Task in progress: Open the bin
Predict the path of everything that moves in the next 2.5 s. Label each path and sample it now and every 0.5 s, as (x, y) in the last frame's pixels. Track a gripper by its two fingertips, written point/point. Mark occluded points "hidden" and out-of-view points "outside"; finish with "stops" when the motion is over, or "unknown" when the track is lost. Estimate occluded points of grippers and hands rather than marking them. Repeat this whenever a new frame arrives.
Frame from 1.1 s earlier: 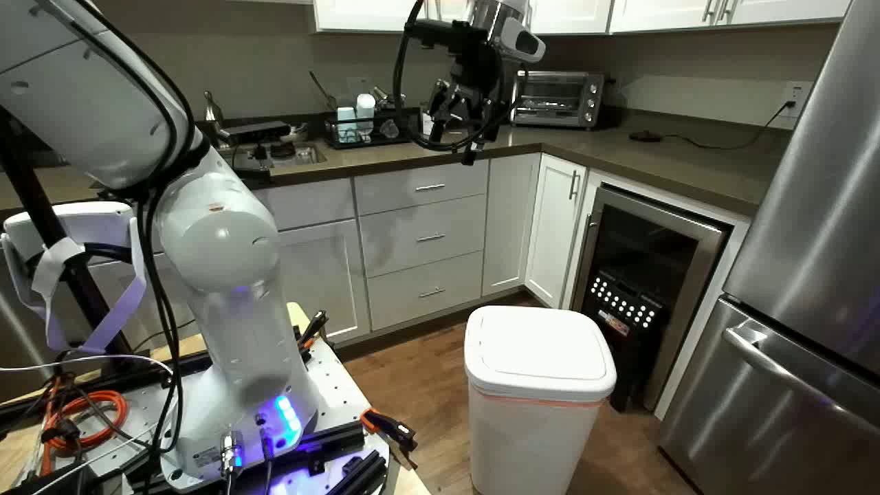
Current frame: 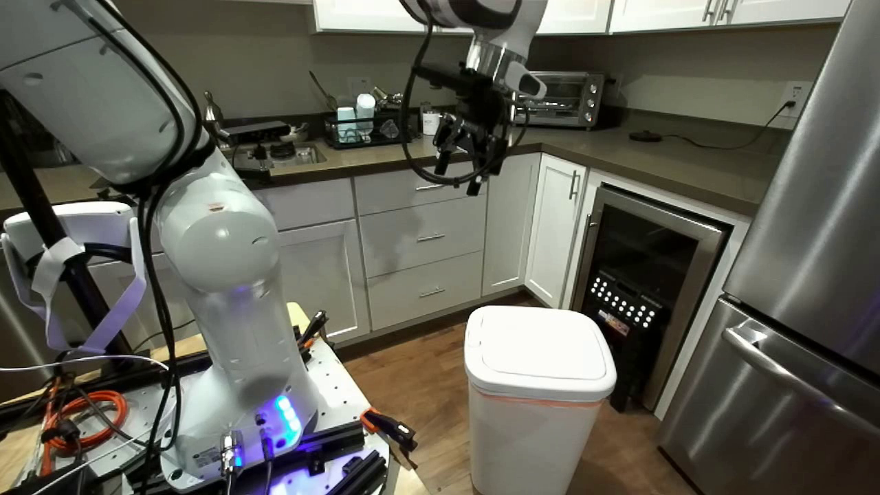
black two-finger gripper: (439, 175)/(472, 194) (448, 235)/(475, 254) (452, 277)/(464, 285) (451, 306)/(454, 308) (458, 323)/(461, 325) (467, 336)/(470, 337)

